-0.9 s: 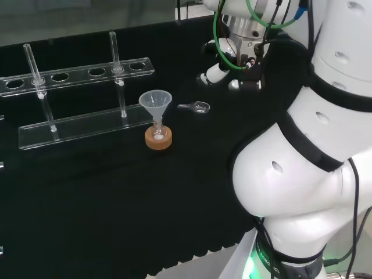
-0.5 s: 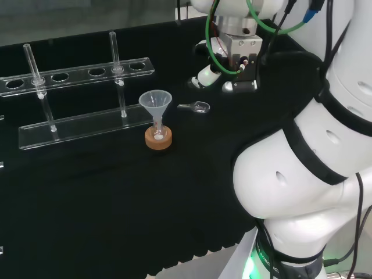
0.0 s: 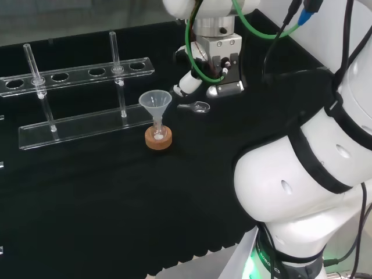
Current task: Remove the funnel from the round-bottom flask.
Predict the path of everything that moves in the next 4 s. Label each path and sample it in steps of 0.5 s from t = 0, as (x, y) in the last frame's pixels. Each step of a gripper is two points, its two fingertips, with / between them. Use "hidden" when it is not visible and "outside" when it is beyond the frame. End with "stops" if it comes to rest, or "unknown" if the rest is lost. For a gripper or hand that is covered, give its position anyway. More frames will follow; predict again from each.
translucent plastic funnel: (156, 107) (156, 107) (156, 107) (156, 107) (156, 107) (156, 107) (155, 107) (157, 104) (158, 97)
robot gripper: (174, 93)/(175, 59) (157, 99)/(160, 65) (140, 106)/(145, 71) (141, 110)/(141, 75) (139, 119)/(139, 84) (144, 120)/(142, 89) (149, 121)/(145, 94) (152, 118)/(150, 94) (153, 111)/(151, 87)

